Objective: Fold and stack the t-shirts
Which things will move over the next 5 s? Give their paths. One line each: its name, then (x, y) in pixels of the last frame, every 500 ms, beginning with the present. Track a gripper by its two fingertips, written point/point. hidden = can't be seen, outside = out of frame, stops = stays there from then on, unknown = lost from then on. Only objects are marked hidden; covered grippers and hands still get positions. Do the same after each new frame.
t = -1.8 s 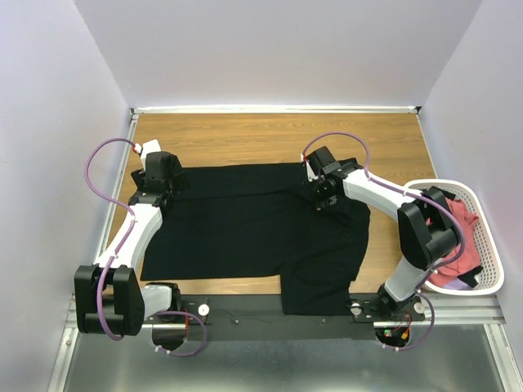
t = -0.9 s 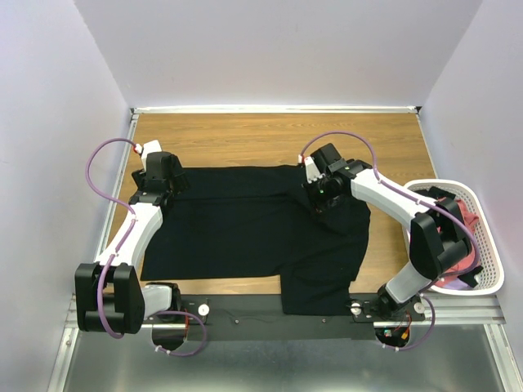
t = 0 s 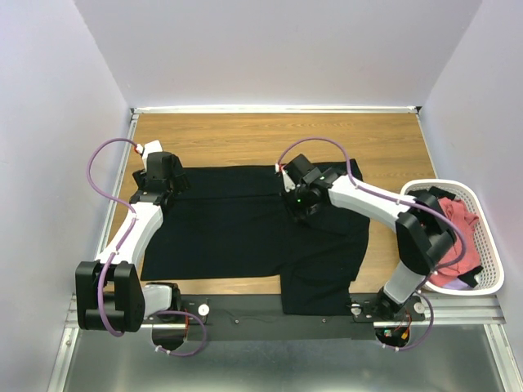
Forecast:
robot's left gripper: (156, 190)/(180, 181) (156, 190)/(180, 181) (156, 190)/(180, 181) (156, 190)/(180, 181) (156, 190)/(180, 181) (157, 190)/(181, 181) (157, 190)/(181, 181) (157, 190)/(181, 182) (158, 190)/(181, 182) (159, 191)/(183, 183) (165, 179)/(186, 170)
robot's right gripper: (292, 221)/(297, 218) (299, 221)/(305, 219) (305, 217)/(311, 213) (309, 210)/(315, 207) (311, 206)/(315, 204) (311, 212)/(313, 211) (312, 212)/(312, 212) (307, 211)/(307, 211) (297, 217)/(297, 217) (289, 223)/(293, 221) (331, 168)/(342, 169)

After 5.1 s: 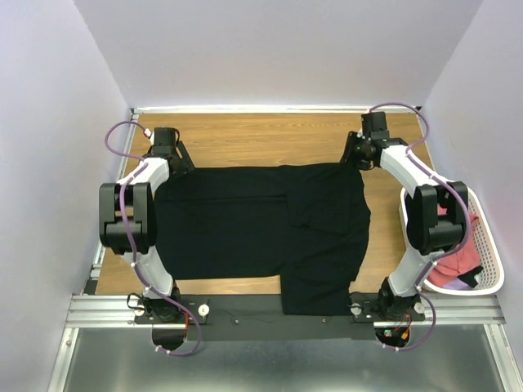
black t-shirt: (266, 229) (265, 228) (264, 227) (264, 226) (265, 221) (269, 209) (272, 200) stops
robot's left gripper: (167, 178)/(187, 169) (166, 179)/(184, 169) (164, 178)/(183, 168) (164, 178)/(183, 168) (165, 175)/(183, 165) (174, 160)/(191, 150) (177, 151)/(195, 141) (147, 164)/(169, 150) (143, 229)/(162, 212) (152, 237)/(166, 223) (155, 232)/(161, 225)
robot's right gripper: (340, 163)/(350, 165) (350, 160)/(358, 165) (344, 160)/(350, 165) (345, 161)/(346, 162) (355, 161)/(355, 161) (360, 144)/(360, 144) (366, 132)/(370, 136) (360, 144)/(374, 152) (345, 184)/(364, 191) (343, 192)/(363, 198) (342, 190)/(361, 195)

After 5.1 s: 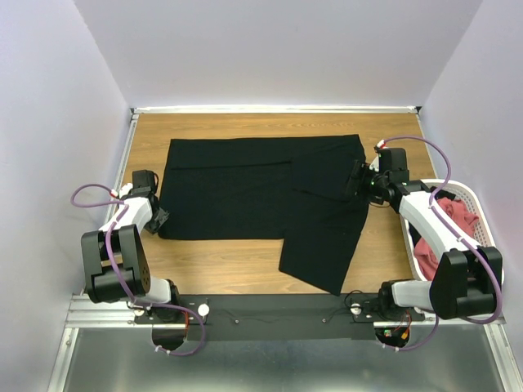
black t-shirt: (272, 197) (272, 197) (272, 198) (272, 198) (272, 198) (272, 198) (273, 193) (275, 182) (277, 176) stops
robot's left gripper: (157, 229)/(159, 226) (159, 227)/(159, 227) (160, 221)/(160, 221) (162, 216)/(162, 216) (162, 215)/(162, 215) (162, 215)/(162, 215) (156, 215)/(156, 215) (159, 197)/(159, 197) (163, 187)/(163, 187) stops
robot's right gripper: (342, 190)/(361, 195) (342, 199)/(360, 205) (347, 218)/(366, 225) (351, 229)/(368, 236) (352, 226)/(366, 233) (356, 228)/(361, 231) (362, 221)/(362, 221) (365, 192)/(365, 192) (365, 179)/(365, 179) (365, 179)/(365, 179) (365, 172)/(365, 172)

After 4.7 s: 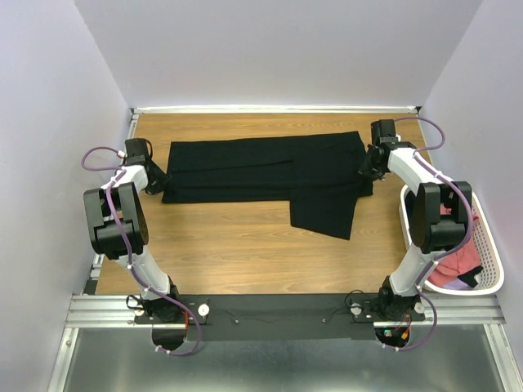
black t-shirt: (277, 175) (277, 172) (277, 171) (277, 171) (277, 171) (277, 171) (274, 169) (271, 167) stops
robot's left gripper: (166, 186)/(166, 186) (166, 187)/(166, 187) (166, 186)/(166, 186) (159, 185)/(172, 173) (146, 184)/(165, 172) (148, 177)/(171, 167) (149, 178)/(172, 168) (151, 178)/(173, 169) (153, 179)/(175, 170) (158, 182)/(180, 174) (163, 185)/(184, 177)
robot's right gripper: (365, 178)/(365, 178) (365, 166)/(365, 166) (363, 172)/(363, 172) (362, 163)/(376, 169) (345, 208)/(360, 213) (340, 221)/(353, 225) (343, 212)/(343, 212) (325, 144)/(325, 144) (320, 126)/(320, 126) (320, 125)/(320, 125) (316, 124)/(324, 127)

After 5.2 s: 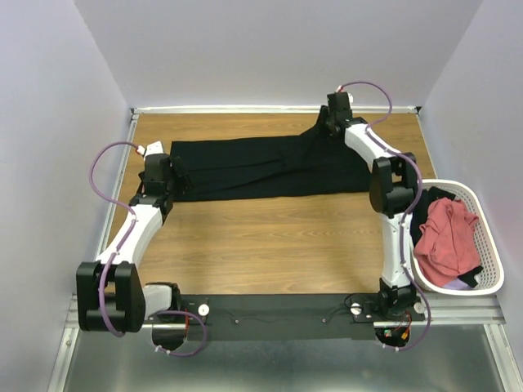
black t-shirt: (270, 166) (270, 166) (272, 167) (273, 175) (274, 180) stops
robot's left gripper: (166, 188)/(187, 180) (163, 198)/(180, 187) (167, 196)/(181, 185) (164, 206)/(176, 193) (159, 208)/(172, 194) (166, 210)/(174, 200) (165, 201)/(172, 192) (169, 208)/(176, 198) (170, 205)/(174, 200) (172, 202)/(172, 202) (167, 182)/(167, 182)
robot's right gripper: (315, 133)/(326, 136) (334, 164)/(346, 167) (357, 178)/(367, 183) (359, 190)/(369, 197) (346, 190)/(359, 194) (338, 189)/(351, 191) stops

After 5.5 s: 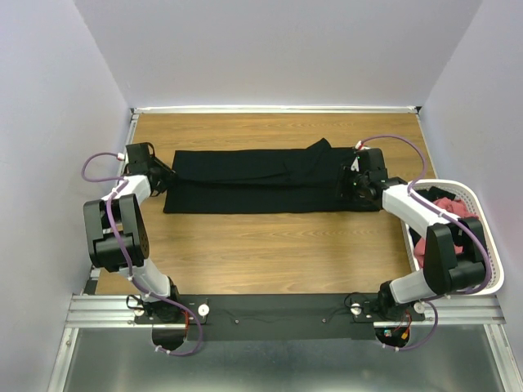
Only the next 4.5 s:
black t-shirt: (274, 180) (274, 180) (274, 180) (273, 181) (273, 181) (273, 183) (273, 184) (273, 185) (273, 185) (266, 201)
robot's left gripper: (171, 181)/(176, 175) (165, 178)/(173, 168) (171, 205)/(179, 197) (168, 213)/(177, 204) (165, 209)/(174, 201) (167, 211)/(173, 203) (152, 201)/(163, 188) (214, 164)/(228, 162) (223, 173)/(237, 171) (209, 196)/(223, 192)
robot's right gripper: (333, 192)/(346, 194) (292, 185)/(303, 184) (272, 181)/(281, 181) (292, 161)/(302, 161) (342, 191)/(353, 196) (364, 202)/(374, 210) (355, 192)/(367, 198) (327, 185)/(339, 189) (326, 190)/(338, 193) (324, 206)/(336, 208)

